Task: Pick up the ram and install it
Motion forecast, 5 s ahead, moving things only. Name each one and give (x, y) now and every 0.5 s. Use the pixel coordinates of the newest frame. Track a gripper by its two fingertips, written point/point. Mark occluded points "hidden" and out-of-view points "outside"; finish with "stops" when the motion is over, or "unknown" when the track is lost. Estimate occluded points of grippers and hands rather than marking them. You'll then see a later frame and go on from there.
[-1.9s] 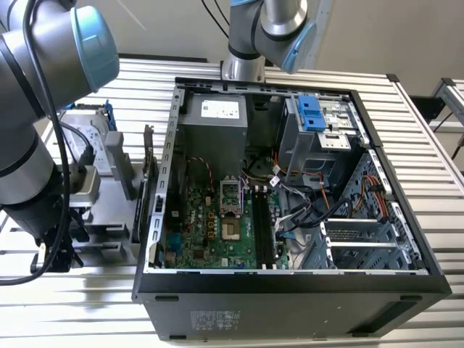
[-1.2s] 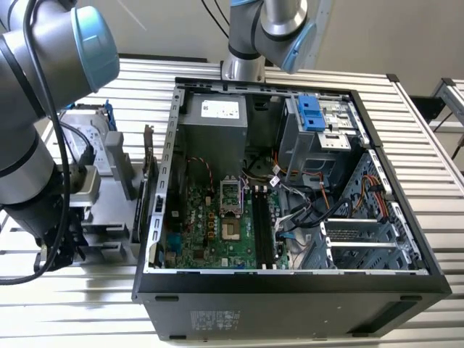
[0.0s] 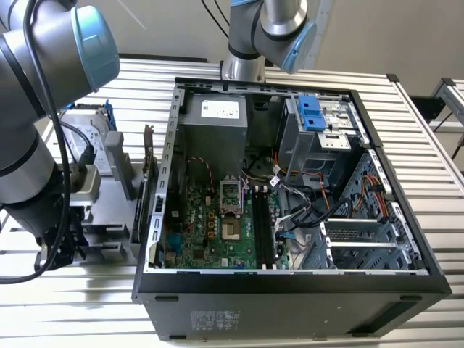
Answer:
black robot gripper: (83, 259)/(86, 245) (85, 254)/(86, 250) (85, 254)/(86, 250) (85, 254)/(86, 251) (85, 254)/(85, 251) (84, 254)/(85, 250) (84, 253)/(85, 249) (84, 253)/(84, 249) (83, 252)/(83, 248) stops

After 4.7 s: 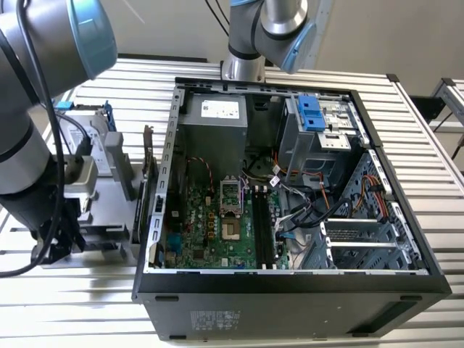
RAM stick: (80, 246) (79, 245) (78, 244) (78, 243) (77, 242) (76, 241) (76, 240) (75, 239) (74, 238) stops
black robot gripper: (82, 250)/(83, 246) (81, 249)/(82, 245) (80, 248)/(81, 244) (80, 247)/(81, 243) (79, 246)/(80, 242) (79, 245)/(80, 241) (78, 244)/(79, 240) (77, 243)/(78, 239) (76, 242)/(77, 238) stops

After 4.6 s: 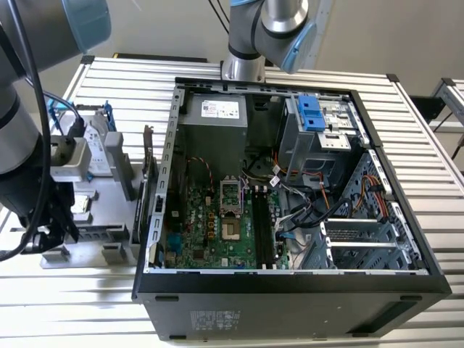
RAM stick: (73, 236) (72, 235) (71, 233) (70, 231) (68, 229) (67, 227) (66, 224) (64, 222) (63, 219) (62, 217) (61, 214)
black robot gripper: (75, 241)/(76, 237) (74, 239)/(75, 235) (73, 237)/(74, 233) (72, 235)/(73, 232) (71, 233)/(71, 230) (69, 231)/(70, 227) (67, 229)/(68, 225) (65, 226)/(66, 222) (64, 223)/(64, 220) (62, 221)/(63, 217) (60, 219)/(61, 215)

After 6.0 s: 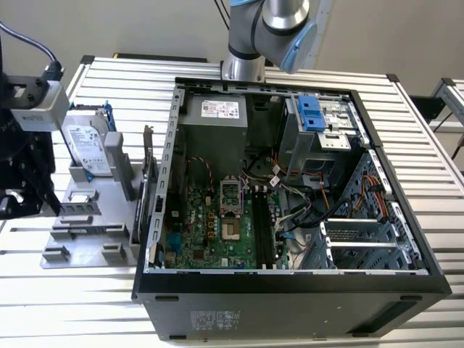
RAM stick: (58, 210) (57, 208) (55, 206) (54, 203) (52, 201) (51, 199) (50, 197) (49, 196) stops
black robot gripper: (57, 214)/(58, 210) (56, 212)/(56, 208) (54, 209)/(55, 206) (53, 208)/(53, 204) (52, 205)/(52, 201) (50, 203)/(51, 199) (49, 201)/(50, 198) (49, 200)/(49, 197) stops

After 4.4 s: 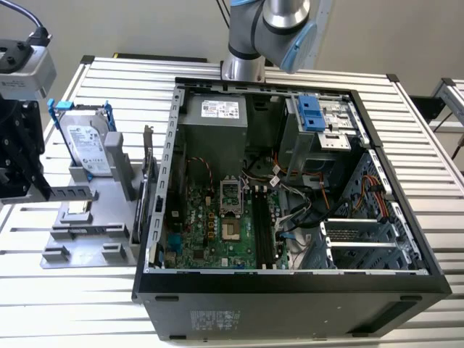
RAM stick: (49, 194) (48, 194) (47, 193) (46, 191) (46, 191) (47, 191) (48, 191) (49, 191) (50, 190) (48, 188) (46, 185)

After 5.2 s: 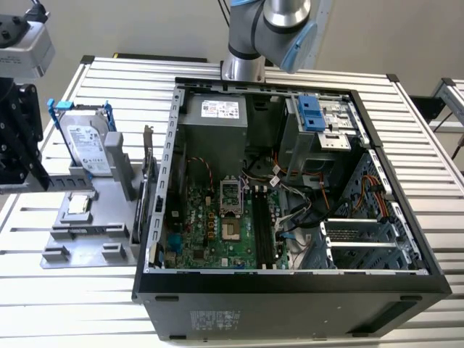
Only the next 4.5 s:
RAM stick: (46, 184) (46, 184) (47, 184) (48, 183) (48, 183) (49, 183) (49, 183) (48, 182) (46, 177) (44, 174)
black robot gripper: (46, 189)/(46, 185) (47, 189)/(47, 185) (48, 189)/(49, 185) (49, 189)/(50, 185) (50, 189)/(51, 185) (50, 189)/(51, 185) (51, 189)/(51, 185) (49, 186)/(50, 183) (47, 182)/(47, 178) (45, 179)/(46, 175)

